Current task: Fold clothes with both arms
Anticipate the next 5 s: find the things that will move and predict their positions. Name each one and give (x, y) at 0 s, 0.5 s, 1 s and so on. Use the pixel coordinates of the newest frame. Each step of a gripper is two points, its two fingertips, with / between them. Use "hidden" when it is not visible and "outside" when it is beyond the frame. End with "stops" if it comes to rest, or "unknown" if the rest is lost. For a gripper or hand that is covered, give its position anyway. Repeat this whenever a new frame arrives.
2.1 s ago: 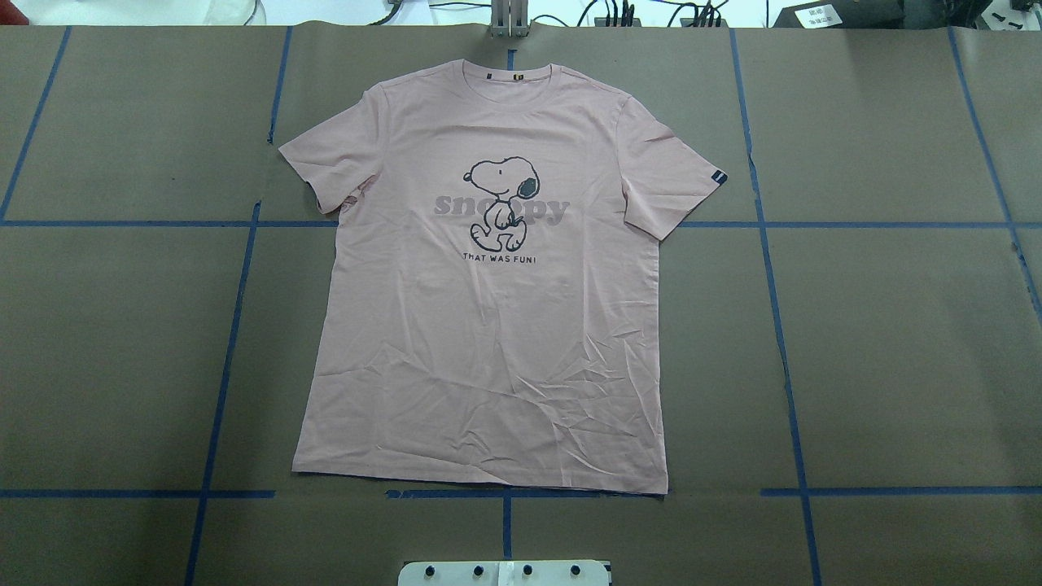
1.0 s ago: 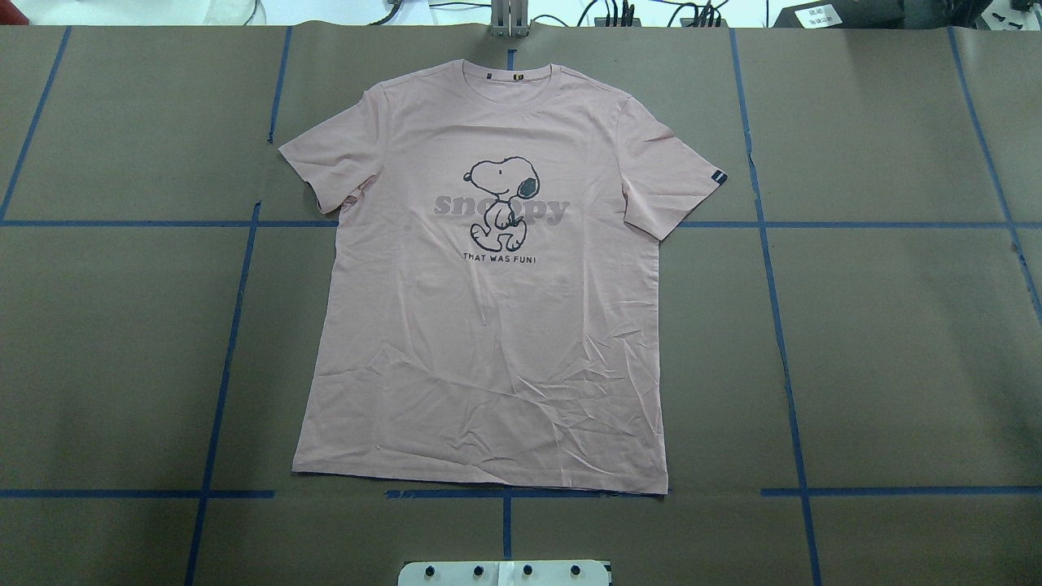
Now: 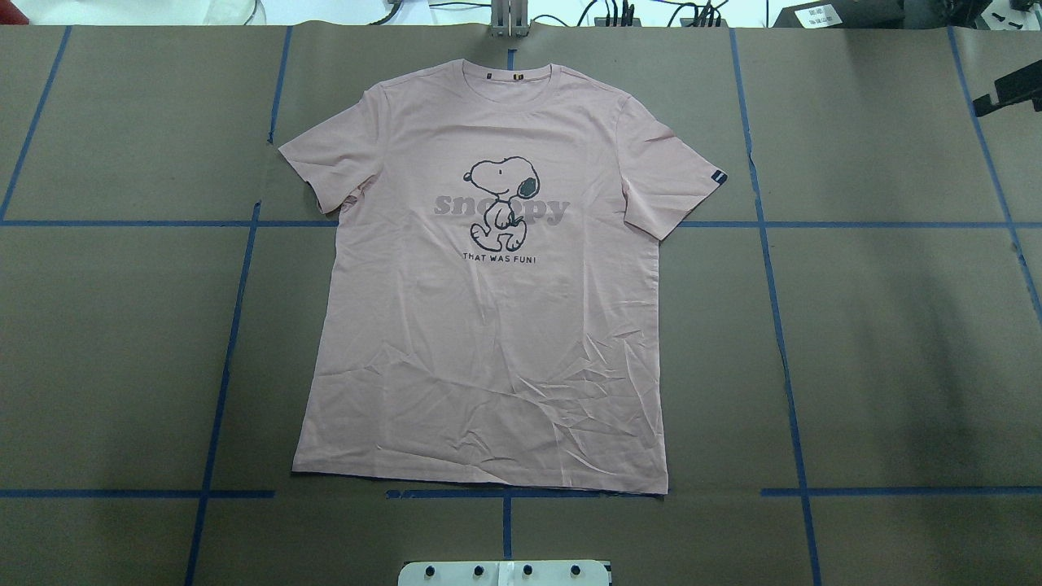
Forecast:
robot's left gripper: outside (23, 107)/(72, 127) (69, 120)/(115, 137) (69, 118)/(119, 138) (71, 120)/(121, 139) (70, 120)/(121, 140) (70, 121)/(121, 140) (70, 121)/(120, 140) (69, 122)/(120, 141) (70, 121)/(120, 141) (113, 112)/(164, 132)
robot's right gripper: (975, 112)/(1029, 107) (811, 122)/(866, 124) (722, 148)/(763, 153) (712, 168)/(741, 171) (711, 169)/(737, 171) (712, 173)/(734, 175) (717, 174)/(719, 174) (683, 152)/(684, 153) (617, 152)/(618, 152) (593, 144)/(609, 149) (584, 122)/(640, 132)

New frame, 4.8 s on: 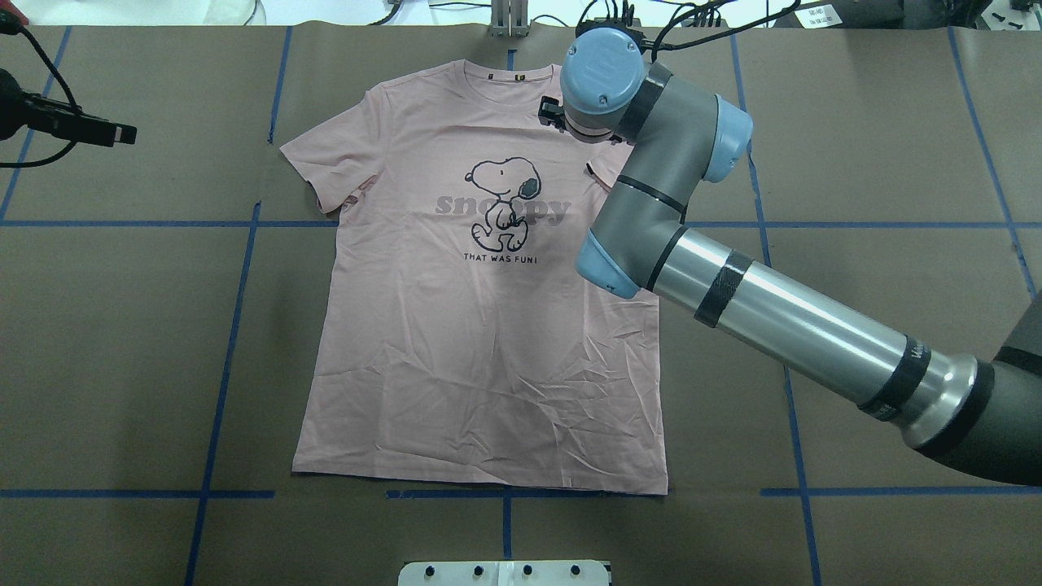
robot's left gripper: (85, 115)/(136, 136) (160, 118)/(208, 129) (224, 119)/(257, 123) (262, 139)/(292, 142) (277, 145)/(300, 147) (278, 146)/(300, 148) (278, 147)/(299, 149) (295, 144)/(295, 144) (317, 128)/(318, 128) (372, 132)/(372, 132) (405, 135)/(405, 135)
robot's right gripper: (569, 128)/(614, 139) (676, 124)/(740, 128) (791, 155)/(856, 154) (806, 163)/(871, 163) stops

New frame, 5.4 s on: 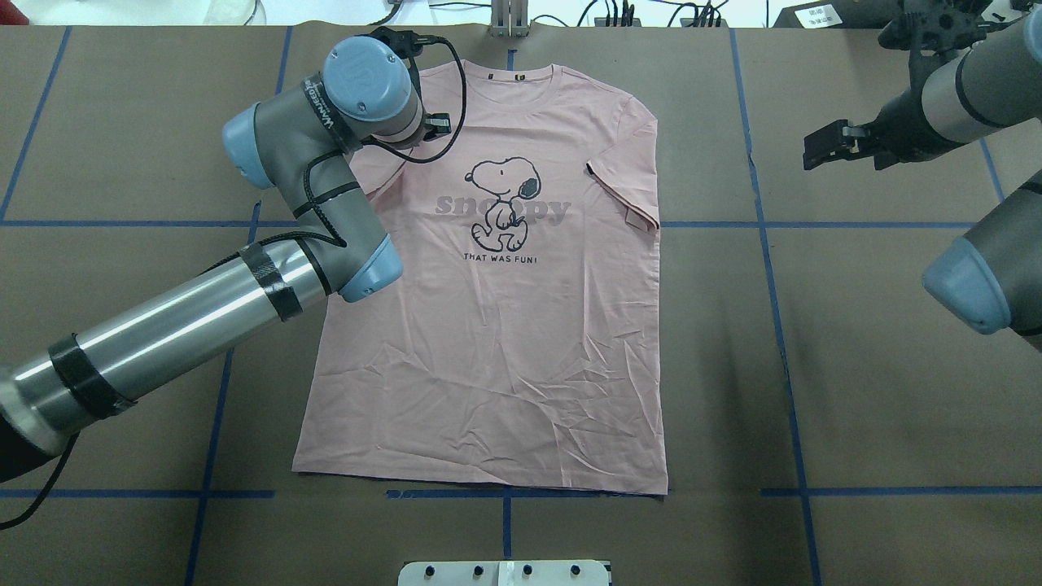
robot's left gripper: (415, 139)/(415, 139) (409, 140)/(442, 138) (377, 163)/(436, 161) (352, 239)/(413, 242) (293, 340)/(354, 344) (281, 414)/(330, 415) (286, 450)/(326, 450) (295, 463)/(325, 462) (293, 464)/(323, 463) (293, 464)/(322, 463) (307, 464)/(313, 464)
robot's right gripper: (807, 163)/(872, 163) (802, 162)/(867, 161) (749, 195)/(814, 200) (651, 306)/(715, 318) (619, 421)/(677, 434) (618, 455)/(671, 467) stops

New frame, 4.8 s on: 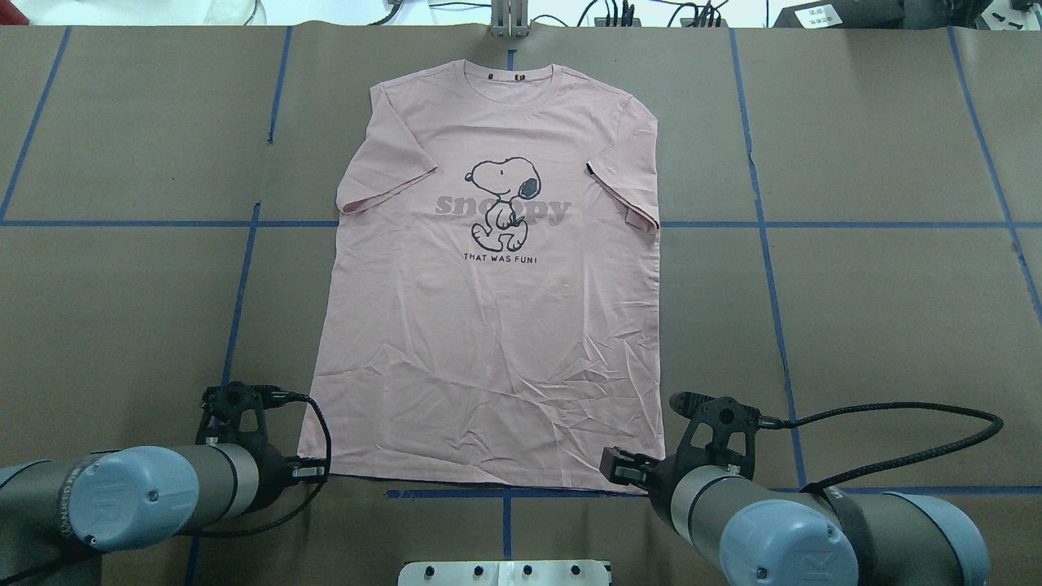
pink Snoopy T-shirt: (493, 283) (493, 283) (493, 283) (493, 283) (493, 283) (493, 283) (494, 284) (498, 294) (506, 367) (508, 379) (501, 308)
robot's left gripper: (298, 464)/(320, 464) (310, 464)/(311, 464) (313, 463)/(314, 463) (313, 463)/(314, 463) (314, 463)/(315, 463) (314, 463)/(315, 463) (315, 463)/(316, 463) (314, 468)/(315, 468) (270, 505)/(271, 505) (260, 463)/(261, 464) (285, 312)/(286, 312)
robot's right gripper: (616, 455)/(670, 468) (618, 459)/(669, 471) (632, 468)/(672, 478) (639, 476)/(676, 485) (644, 481)/(671, 486) (648, 482)/(673, 487) (660, 484)/(660, 484) (674, 475)/(675, 475) (754, 507)/(755, 508) (770, 483)/(771, 483) (704, 321)/(705, 322)

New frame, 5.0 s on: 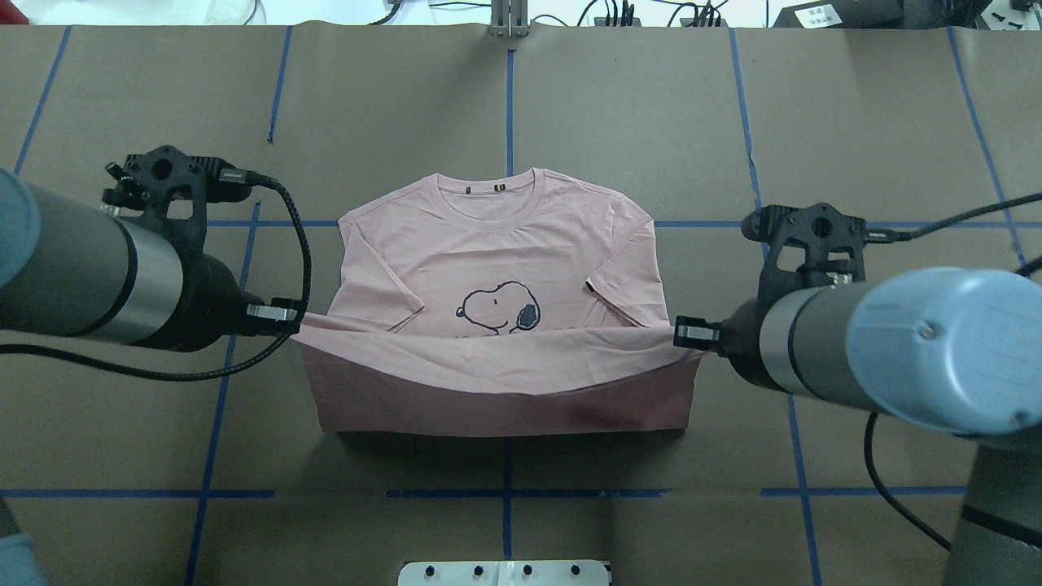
pink Snoopy T-shirt: (502, 309) (500, 296) (496, 289) (495, 286) (495, 285) (495, 285) (495, 285) (495, 285) (495, 285) (485, 279) (471, 271)
robot's left gripper: (283, 324)/(284, 324) (307, 228)/(308, 228) (325, 190)/(326, 190) (330, 188)/(331, 188) (325, 189)/(340, 191) (280, 218)/(339, 226) (305, 327)/(347, 327) (317, 366)/(357, 365) (324, 375)/(354, 374) (333, 377)/(334, 377) (304, 344)/(305, 344)
robot's right gripper: (707, 336)/(708, 337) (683, 221)/(684, 221) (648, 180)/(648, 180) (645, 182)/(646, 182) (639, 179)/(662, 182) (639, 166)/(697, 165) (643, 165)/(704, 164) stops

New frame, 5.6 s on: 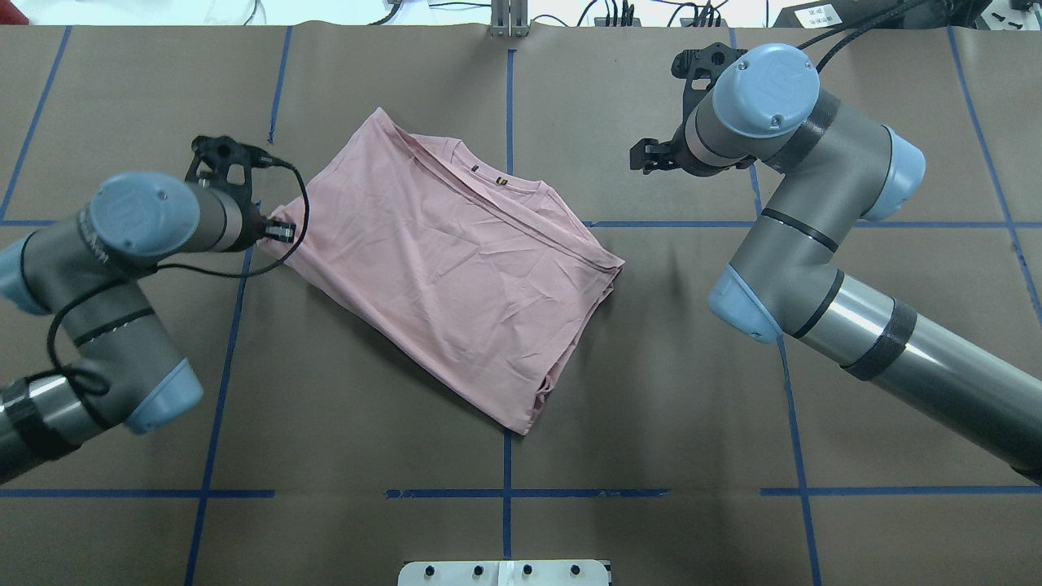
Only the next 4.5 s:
pink Snoopy T-shirt: (453, 260) (412, 232) (394, 220) (394, 220) (394, 220) (394, 220) (394, 220) (394, 220) (419, 229) (449, 240)
robot's left gripper: (273, 223)/(274, 224) (258, 140)/(259, 140) (241, 116)/(254, 121) (215, 105)/(264, 124) stops
robot's right gripper: (647, 169)/(708, 168) (647, 169)/(708, 169) (627, 172)/(688, 176) (537, 169)/(585, 181) (488, 181)/(524, 191) (491, 212)/(518, 217) (502, 223)/(527, 227) (508, 227)/(524, 229) (518, 229)/(519, 229) (571, 257)/(572, 257)

